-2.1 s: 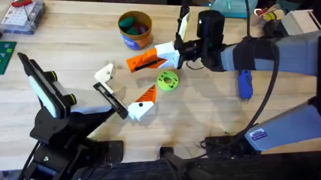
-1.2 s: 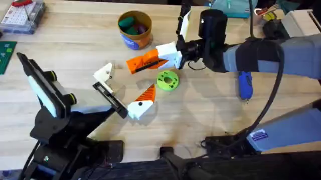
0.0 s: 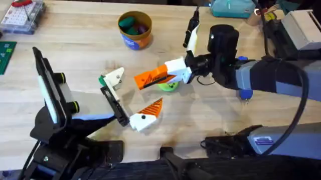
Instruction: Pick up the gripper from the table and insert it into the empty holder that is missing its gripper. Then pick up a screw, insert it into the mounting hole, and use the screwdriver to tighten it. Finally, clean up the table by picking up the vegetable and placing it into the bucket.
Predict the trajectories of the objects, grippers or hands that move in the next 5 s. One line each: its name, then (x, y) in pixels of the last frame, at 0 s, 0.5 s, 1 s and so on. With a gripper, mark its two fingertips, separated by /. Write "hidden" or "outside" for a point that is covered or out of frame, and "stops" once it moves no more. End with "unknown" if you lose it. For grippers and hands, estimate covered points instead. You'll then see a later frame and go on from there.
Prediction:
orange gripper finger with black pad: (149, 80) (147, 81) (142, 81) (138, 84) (138, 83) (138, 82) (141, 80) (142, 81) (140, 80) (137, 80) (136, 80)
robot's right gripper: (152, 77)/(152, 77) (151, 77)/(151, 77) (144, 79)/(144, 79) (142, 81)/(142, 81) (142, 81)/(142, 81) (142, 81)/(142, 81) (147, 76)/(147, 76) (145, 79)/(145, 79) (144, 79)/(144, 79) (141, 79)/(141, 79) (140, 77)/(140, 77)

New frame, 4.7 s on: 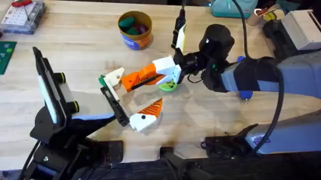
orange gripper finger with black pad: (136, 80) (136, 81) (135, 81) (134, 79) (131, 78) (128, 78) stops
robot's right gripper: (140, 77)/(140, 77) (139, 79)/(139, 79) (139, 79)/(139, 79) (138, 77)/(138, 77) (135, 75)/(135, 75) (129, 75)/(129, 75) (127, 73)/(127, 73) (127, 74)/(127, 74) (127, 74)/(127, 74) (122, 69)/(127, 81) (122, 68)/(128, 82)

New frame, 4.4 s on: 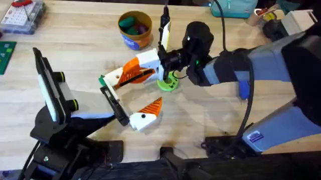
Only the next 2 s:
robot's right gripper: (125, 71)/(127, 77) (121, 68)/(127, 83) (134, 53)/(139, 69) (161, 35)/(174, 46) (192, 66)/(214, 58)

